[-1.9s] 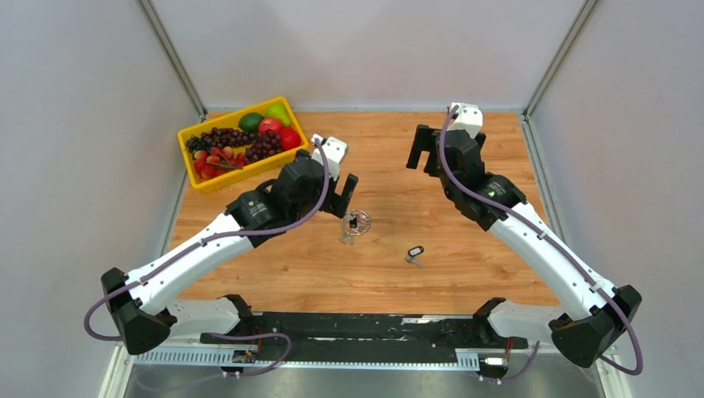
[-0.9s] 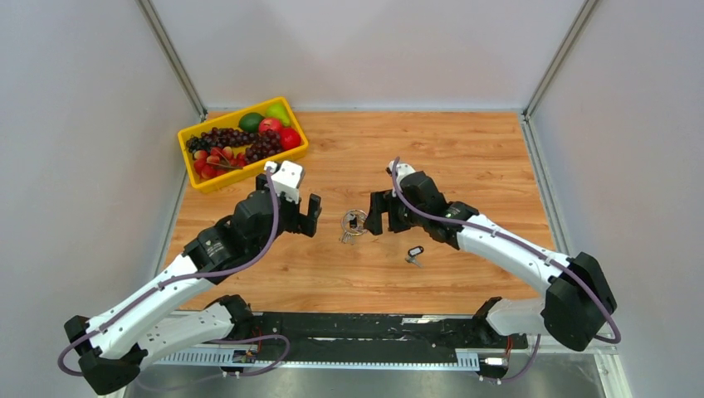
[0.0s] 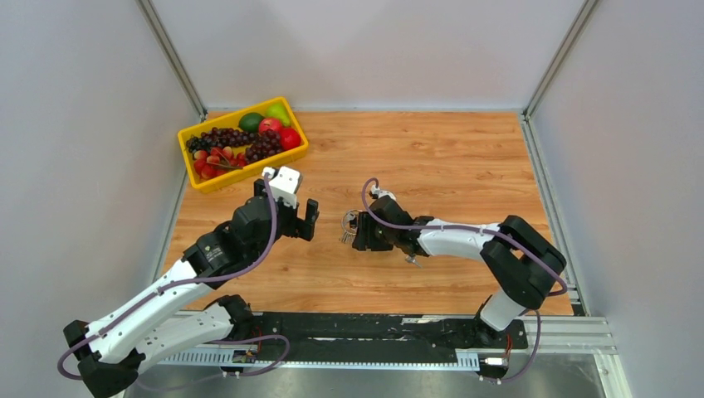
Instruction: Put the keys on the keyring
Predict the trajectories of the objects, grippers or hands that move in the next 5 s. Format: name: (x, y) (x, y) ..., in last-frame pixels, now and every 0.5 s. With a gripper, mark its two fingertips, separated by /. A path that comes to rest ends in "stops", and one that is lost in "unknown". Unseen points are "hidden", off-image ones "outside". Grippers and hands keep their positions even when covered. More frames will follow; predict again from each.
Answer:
large metal keyring with keys: (356, 224) (355, 224) (355, 224) (352, 225) (339, 237) (341, 247) (343, 244) (342, 243) (339, 250) (336, 248) (334, 244)
robot's left gripper: (285, 198)/(318, 211) (286, 198)/(319, 211) (285, 198)/(318, 211) (285, 198)/(318, 211) (299, 202)/(329, 219) (313, 205)/(338, 228) (328, 217)/(346, 244) (336, 227)/(347, 252) (333, 222)/(345, 242) (335, 224)/(344, 241) (339, 232)/(339, 232)
robot's right gripper: (354, 245)/(367, 245) (349, 241)/(361, 242) (348, 240)/(354, 240) (351, 240)/(351, 240) (343, 229)/(343, 229) (350, 234)/(350, 234) (353, 238)/(353, 238) (352, 236)/(352, 236) (348, 242)/(348, 242) (340, 239)/(340, 239) (336, 238)/(336, 238)

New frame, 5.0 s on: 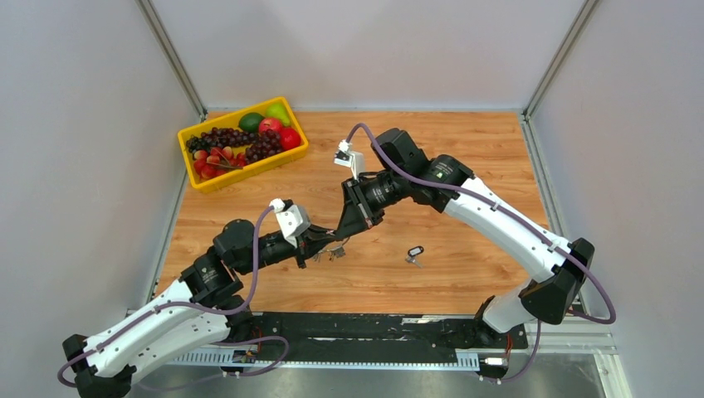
large metal keyring with keys: (334, 244) (335, 244) (335, 245) (334, 263) (333, 288) (329, 301) (327, 308) (323, 310) (320, 313) (318, 314) (316, 317)
robot's left gripper: (338, 232)/(338, 232) (341, 232)/(341, 232) (342, 231)/(342, 231) (343, 254)/(343, 254) (342, 279)/(342, 279) (340, 292)/(340, 292) (337, 297)/(337, 297) (335, 300)/(335, 300) (333, 303)/(333, 303) (332, 305)/(332, 305) (328, 309)/(328, 309)
robot's right gripper: (336, 238)/(336, 238) (335, 228)/(341, 223) (349, 224)/(357, 214) (364, 236)/(367, 219) (362, 280)/(357, 264) (354, 298)/(347, 288) (346, 297)/(339, 289) (341, 302)/(333, 298) (339, 305)/(331, 302) (330, 307)/(325, 306) (326, 309)/(326, 309)

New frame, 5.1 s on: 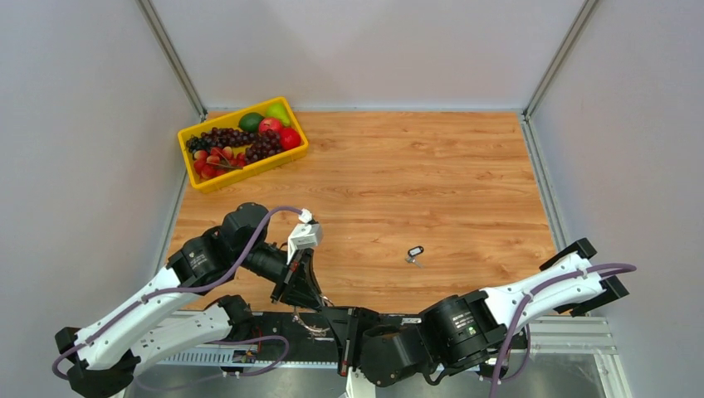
large metal keyring with keys: (316, 318) (320, 322) (320, 325) hidden (322, 251) (327, 227) (324, 229) stops
robot's left gripper: (328, 310)/(328, 310) (324, 308)/(320, 318) (326, 285)/(322, 307) (312, 234)/(319, 266) (311, 226)/(320, 258) (313, 211)/(329, 238) (318, 198)/(337, 221) (320, 198)/(337, 219) stops
robot's right gripper: (326, 310)/(326, 310) (324, 308)/(324, 308) (322, 299)/(322, 299) (323, 275)/(323, 275) (323, 225)/(323, 225) (328, 204)/(328, 204) (326, 205)/(326, 205) (323, 203)/(323, 203) stops

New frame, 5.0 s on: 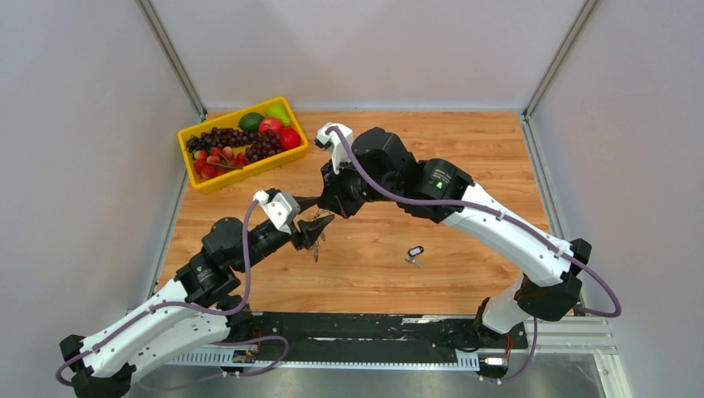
robot's left gripper: (322, 198)/(336, 215) (322, 199)/(334, 214) (326, 206)/(326, 206) (325, 206)/(325, 206) (324, 206)/(324, 206) (323, 207)/(323, 207) (324, 209)/(324, 209) stops

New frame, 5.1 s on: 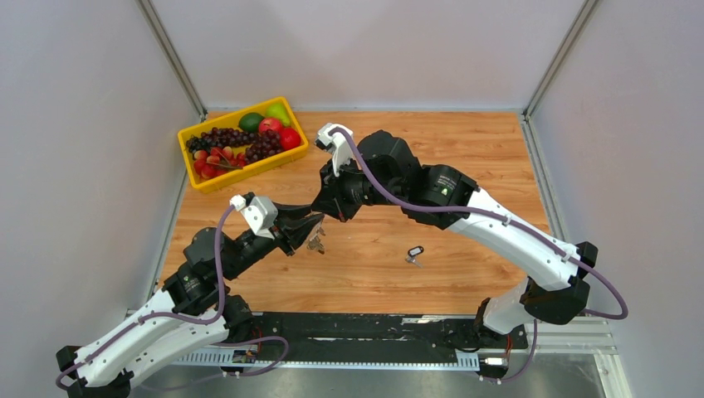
robot's right gripper: (312, 205)/(312, 205) (310, 207)/(310, 207) (311, 206)/(311, 206) (311, 205)/(311, 205) (310, 204)/(310, 203) (329, 198)/(342, 187) (388, 224)/(403, 219) (409, 248)/(422, 246) (408, 254)/(421, 253) stops

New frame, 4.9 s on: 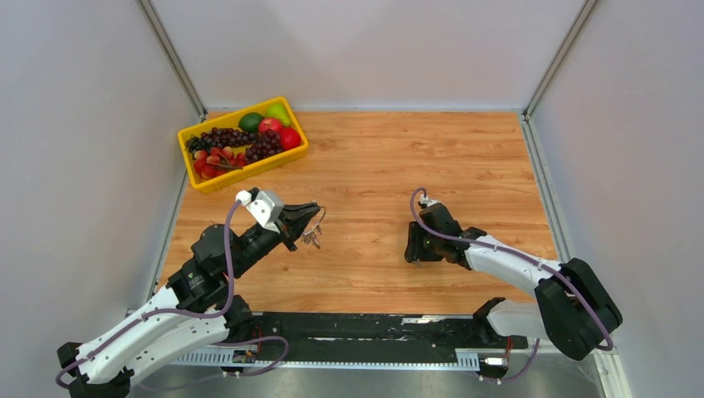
key with black tag: (415, 255) (409, 254) (409, 255) (408, 256) (406, 257) (403, 257) (391, 253) stops
robot's right gripper: (406, 255)/(417, 255) (409, 256)/(413, 256) (408, 256)/(412, 256) (404, 256)/(415, 256) (402, 255)/(412, 255) (404, 258)/(406, 257) (402, 254)/(402, 254) (395, 260)/(402, 259) (393, 263)/(402, 264) (390, 259)/(398, 261) (388, 255)/(394, 257)

